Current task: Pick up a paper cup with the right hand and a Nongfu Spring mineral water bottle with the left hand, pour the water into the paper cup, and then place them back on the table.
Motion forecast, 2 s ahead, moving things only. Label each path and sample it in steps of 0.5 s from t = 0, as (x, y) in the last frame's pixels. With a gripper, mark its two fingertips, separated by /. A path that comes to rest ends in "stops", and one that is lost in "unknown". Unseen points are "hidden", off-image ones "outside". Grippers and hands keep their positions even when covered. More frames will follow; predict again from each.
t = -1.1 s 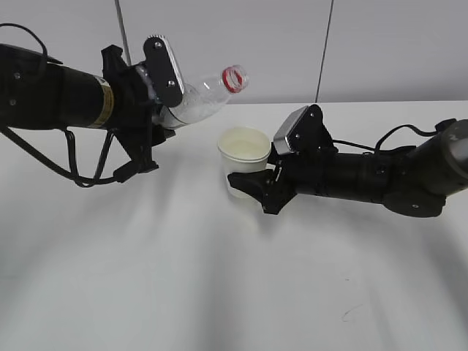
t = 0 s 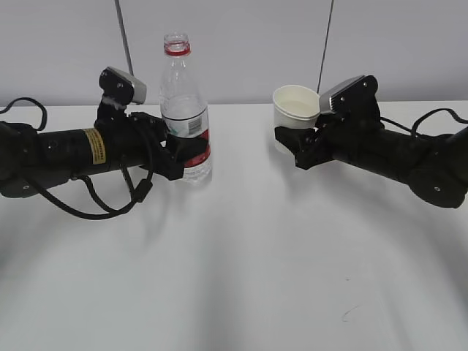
clear water bottle with red label: (185, 112) (191, 130) (197, 148) (199, 155) (200, 161)
white paper cup: (296, 119) (292, 137) (288, 156) stops
robot's left gripper: (187, 131)/(201, 143) (193, 148)/(206, 160) (200, 165)/(211, 180) (202, 170)/(215, 191) (190, 189)/(203, 210)
robot's right gripper: (280, 133)/(302, 118) (278, 158)/(299, 145) (273, 166)/(293, 152) (271, 168)/(296, 150) (276, 180)/(301, 162)

